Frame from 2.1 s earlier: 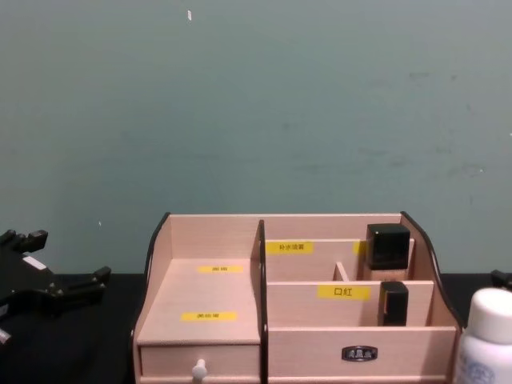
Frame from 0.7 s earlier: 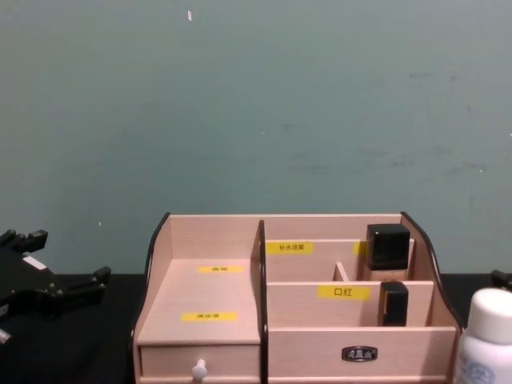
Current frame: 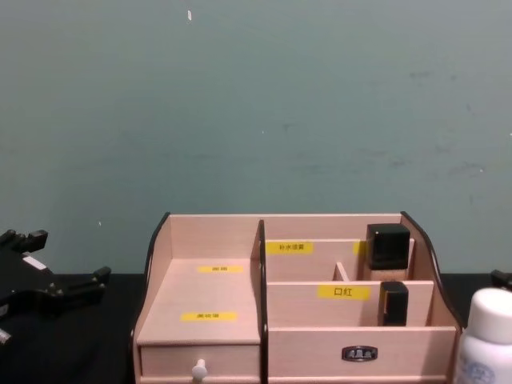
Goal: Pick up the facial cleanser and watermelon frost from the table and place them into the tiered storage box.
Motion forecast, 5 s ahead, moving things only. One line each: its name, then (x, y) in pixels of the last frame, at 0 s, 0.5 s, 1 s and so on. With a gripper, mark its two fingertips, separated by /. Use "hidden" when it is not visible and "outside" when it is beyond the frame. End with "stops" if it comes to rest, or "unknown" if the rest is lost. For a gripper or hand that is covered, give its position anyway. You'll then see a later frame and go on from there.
robot's right gripper: (500, 279)/outside (500, 279)/outside outside outside outside outside outside outside outside outside (465, 380)/outside

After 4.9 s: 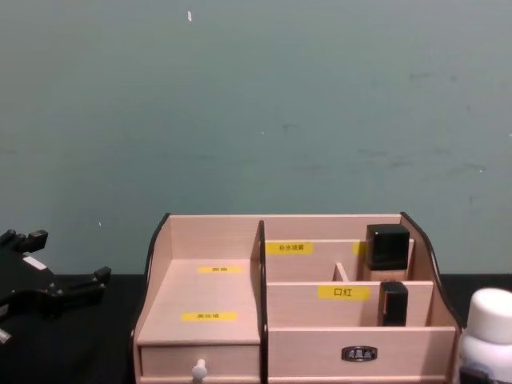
white spray bottle: (485, 346) (485, 346) (485, 346) (485, 346) (486, 346) (486, 346) (487, 339) (456, 310) (397, 242) (360, 206) (340, 195)
robot's right gripper: (468, 382)/outside (452, 371)/(503, 330) (443, 371)/(494, 330) (444, 369)/(493, 330) (453, 360)/(484, 336) (453, 360)/(483, 335) (455, 352)/(485, 329) (423, 293)/(452, 270) (363, 218)/(393, 197) (324, 183)/(355, 166) (308, 169)/(338, 155)

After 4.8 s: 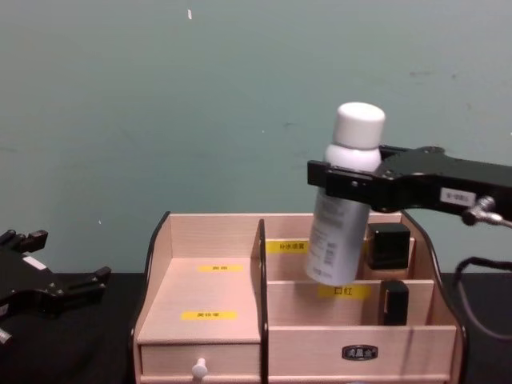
white spray bottle: (345, 194) (333, 195) (324, 197) (320, 201) (319, 214) (319, 231) (320, 245) (320, 251) (318, 252) (315, 253) (312, 253)
robot's right gripper: (316, 172)/(347, 157) (302, 172)/(332, 158) (297, 175)/(327, 161) (293, 182)/(323, 168) (292, 193)/(321, 179) (292, 211)/(321, 197) (292, 227)/(321, 212) (293, 235)/(321, 220) (290, 236)/(323, 218) (286, 235)/(333, 211) (320, 205)/(369, 179)

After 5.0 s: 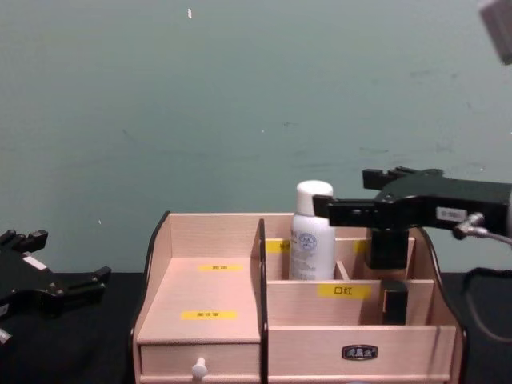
robot's right gripper: (320, 205)/(369, 179) (381, 246)/(439, 216) (407, 346)/(472, 301) outside/(470, 374) outside outside outside outside stops

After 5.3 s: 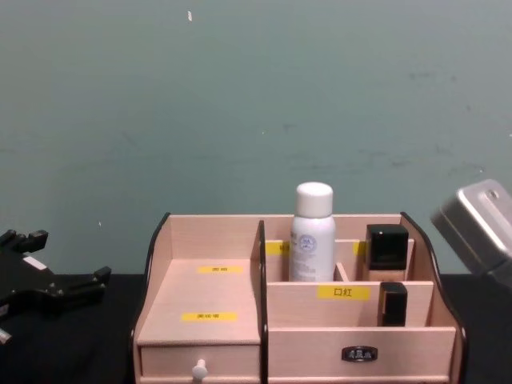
clear jar with blue lid: hidden hidden hidden hidden hidden (310, 354) (238, 294) (210, 279) (206, 269) (209, 270) (212, 274)
robot's right gripper: outside outside outside outside outside (293, 355)/(341, 324) (214, 287)/(265, 261) (180, 274)/(231, 249) (185, 258)/(234, 237) (185, 262)/(232, 242) (193, 266)/(239, 247)

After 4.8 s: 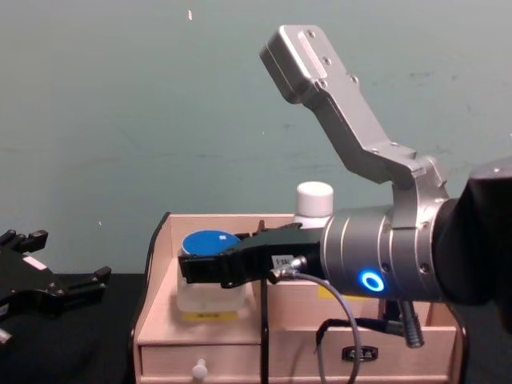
clear jar with blue lid: (211, 272) (213, 276) (213, 279) stops
robot's right gripper: (189, 264)/(236, 244) (193, 270)/(239, 250) (192, 272)/(238, 252) (185, 273)/(249, 246) (191, 213)/(258, 183) (273, 146)/(344, 119) (414, 151)/(488, 132) (467, 207)/outside (466, 233)/outside stops

